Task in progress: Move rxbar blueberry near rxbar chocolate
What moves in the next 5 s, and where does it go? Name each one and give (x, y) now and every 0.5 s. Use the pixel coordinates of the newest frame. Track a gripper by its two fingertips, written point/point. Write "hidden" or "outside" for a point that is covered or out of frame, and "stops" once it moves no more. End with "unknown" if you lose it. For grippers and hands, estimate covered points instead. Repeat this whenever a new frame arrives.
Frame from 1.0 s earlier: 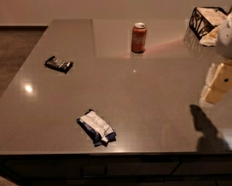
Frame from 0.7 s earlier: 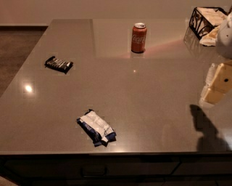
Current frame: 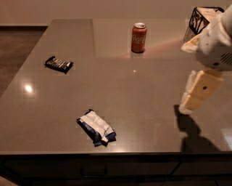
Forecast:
blue and white RXBAR blueberry bar: (96, 128) (96, 128) (96, 128) (96, 128) (96, 128) (96, 128) (96, 128) (96, 126) (96, 121) (90, 104) (78, 85)
robot gripper: (184, 111)/(183, 48) (154, 123)/(156, 63) (132, 133)/(137, 76) (117, 138)/(126, 89) (105, 143)/(116, 98) (95, 147)/(107, 104) (86, 150)/(100, 109) (88, 141)/(97, 116) (92, 128)/(96, 120) (86, 111)/(89, 103) (74, 90)/(76, 84)

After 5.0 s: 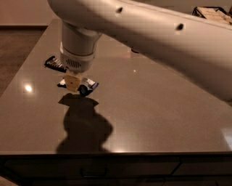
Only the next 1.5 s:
blue and white RXBAR blueberry bar: (78, 85) (74, 72) (76, 67) (78, 66)
robot gripper: (74, 90)/(76, 84) (69, 77)/(73, 71) (71, 72)/(74, 66) (73, 70)/(76, 64)

